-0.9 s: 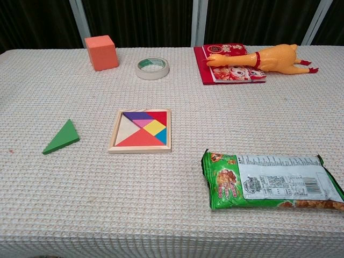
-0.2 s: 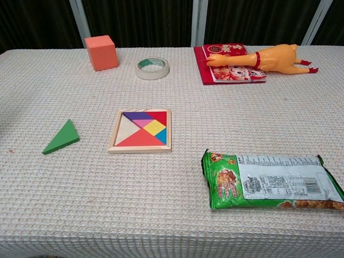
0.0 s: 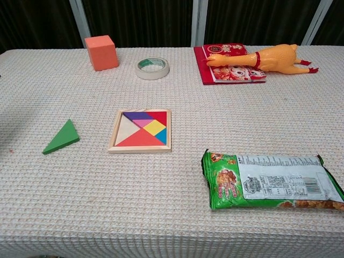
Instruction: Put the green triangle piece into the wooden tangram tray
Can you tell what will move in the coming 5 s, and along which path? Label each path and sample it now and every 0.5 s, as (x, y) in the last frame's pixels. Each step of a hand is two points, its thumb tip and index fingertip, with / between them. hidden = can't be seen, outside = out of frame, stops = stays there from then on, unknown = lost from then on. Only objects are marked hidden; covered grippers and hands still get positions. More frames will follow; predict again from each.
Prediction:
green triangle piece: (63, 138) (63, 138) (63, 138) (63, 138) (63, 138) (63, 138) (65, 139) (69, 136) (86, 127) (108, 120) (116, 119)
grey and black robot hand: outside (16, 149)/(53, 95) (31, 155)/(66, 104) (42, 157)/(74, 109) (44, 157)/(75, 113) (45, 157)/(73, 118) (46, 158)/(74, 119) (50, 155)/(77, 116) (68, 146)/(94, 109) (91, 139)/(113, 103) (101, 138)/(119, 103)

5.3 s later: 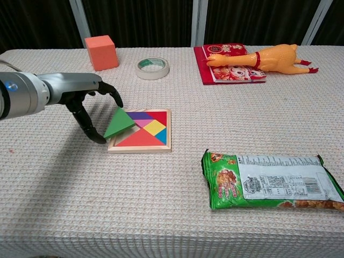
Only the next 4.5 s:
green triangle piece: (119, 123) (117, 125) (115, 124) (117, 124) (120, 125) (123, 126) (125, 127) stops
grey and black robot hand: (105, 142)/(121, 106) (104, 143)/(119, 108) (102, 142)/(116, 106) (103, 143)/(118, 106) (106, 144)/(121, 107) (109, 145)/(124, 108) (112, 146)/(127, 109) (113, 145)/(129, 102) (72, 129)/(91, 74) (4, 103)/(25, 35)

